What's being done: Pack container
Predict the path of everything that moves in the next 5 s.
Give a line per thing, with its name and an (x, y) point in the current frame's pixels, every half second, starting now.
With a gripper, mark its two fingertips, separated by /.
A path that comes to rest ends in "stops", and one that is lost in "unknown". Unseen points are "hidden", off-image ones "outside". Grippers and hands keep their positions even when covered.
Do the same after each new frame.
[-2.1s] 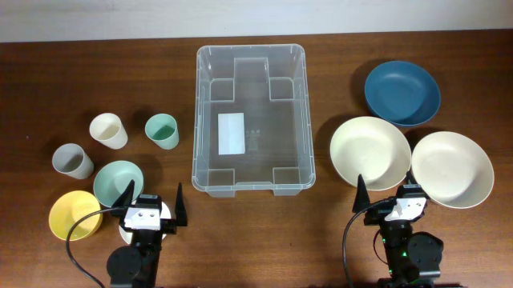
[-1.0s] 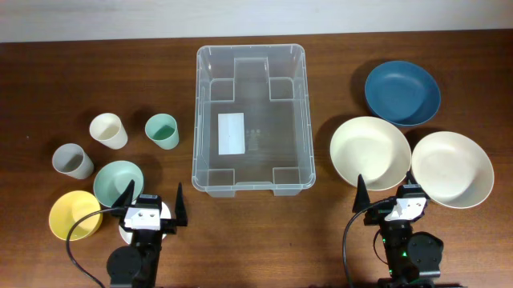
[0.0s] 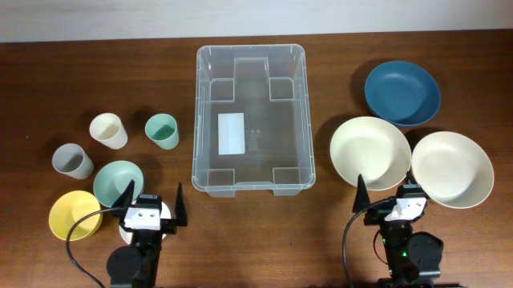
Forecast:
blue bowl: (402, 93) (402, 93) (402, 93) (402, 93) (402, 93) (402, 93) (402, 93) (402, 93) (406, 93) (411, 88) (418, 77)
robot's left gripper: (135, 182)/(179, 184) (135, 182)/(179, 184) (135, 182)/(179, 184) (134, 181)/(178, 183) (122, 170)/(169, 169) (133, 150)/(176, 149) (138, 154)/(179, 153) stops
robot's right gripper: (361, 176)/(403, 174) (361, 176)/(403, 174) (362, 177)/(403, 177) (375, 158)/(420, 161) (373, 111)/(415, 113) (372, 74)/(410, 75) (354, 81)/(384, 80) (354, 95)/(381, 93) (367, 100)/(381, 99) (373, 99)/(375, 99) (377, 83)/(377, 83)

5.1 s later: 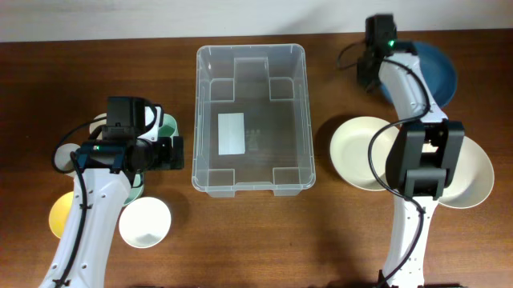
blue bowl: (419, 75) (380, 20) (309, 11) (273, 40) (258, 66) (253, 76) (256, 95) (257, 99) stops
robot's left gripper: (138, 153)/(179, 153) (138, 153)/(179, 153) (138, 153)/(179, 153) (137, 153)/(179, 153) (58, 148)/(105, 132) stops
robot's right gripper: (379, 72)/(379, 72) (334, 22)/(334, 22) (268, 52)/(268, 52) (255, 80)/(255, 80) (245, 103)/(245, 103) (242, 110)/(242, 110) (243, 122)/(245, 111) (243, 120)/(249, 101) (351, 58)/(393, 64) (354, 77)/(387, 100) (341, 105)/(369, 128)

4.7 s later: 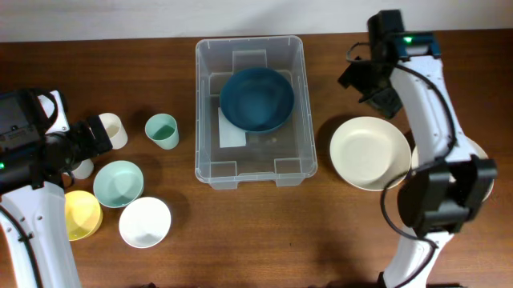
large cream bowl: (370, 153) (370, 153) (371, 153) (372, 156) (372, 153) (373, 137) (372, 127) stops
robot's right gripper: (347, 89)/(378, 113) (339, 112)/(366, 134) (339, 124)/(363, 143) (346, 132)/(351, 136) (343, 134)/(343, 134) (342, 113)/(342, 113) (341, 51)/(341, 51) (349, 76)/(352, 78) (336, 93)/(358, 101) (336, 104)/(357, 113) (339, 113)/(353, 120)

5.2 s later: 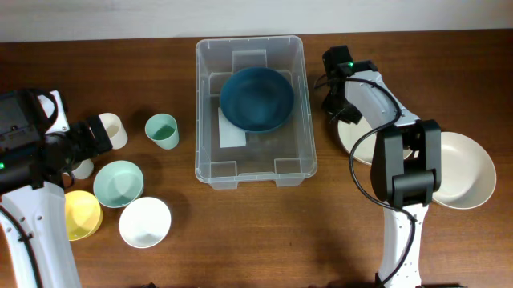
large cream bowl: (378, 130) (379, 129) (380, 126) (380, 126) (380, 126) (380, 127) (380, 127) (379, 133) (384, 126) (393, 115) (370, 70)
robot's right gripper: (344, 116)/(348, 118) (346, 116)/(346, 116) (357, 77)/(357, 77) (360, 74)/(360, 74) (348, 74)/(361, 80) (351, 90)/(362, 100) (347, 102)/(358, 111) (353, 112)/(353, 112) (356, 112)/(356, 112) (366, 97)/(366, 97) (342, 48)/(342, 48)

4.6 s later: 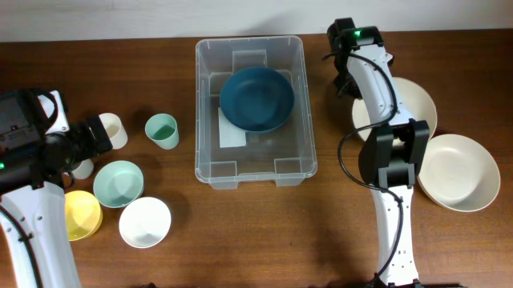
large cream bowl: (394, 114) (366, 64) (327, 45) (277, 63) (257, 81) (257, 95) stops
robot's right gripper: (366, 93)/(366, 93) (334, 47)/(334, 47) (268, 70)/(268, 70) (232, 95)/(232, 95) (240, 117)/(240, 117) (241, 120)/(246, 107) (326, 55)/(341, 54) (420, 56)/(431, 63) (432, 106)/(446, 114) (420, 131)/(461, 153) (418, 129)/(452, 151)

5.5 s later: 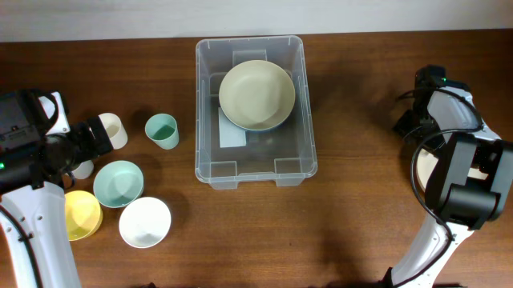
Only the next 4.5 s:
large beige bowl: (459, 173) (459, 173) (459, 173) (459, 173) (438, 99) (319, 53) (252, 69) (257, 94) stops
robot's left gripper: (57, 153)/(103, 135) (57, 153)/(103, 135) (57, 153)/(103, 135) (57, 153)/(103, 135) (57, 153)/(104, 136) (58, 154)/(104, 137) (58, 154)/(104, 137) (58, 153)/(104, 136) (84, 139)/(131, 129) (133, 109)/(176, 110)
robot's right gripper: (408, 138)/(439, 157) (418, 149)/(437, 161) (423, 154)/(431, 159) (427, 156)/(427, 156) (412, 99)/(412, 99) (260, 81)/(260, 81) (235, 118)/(235, 118) (238, 99)/(242, 91) (383, 52)/(432, 61) (420, 123)/(473, 142)

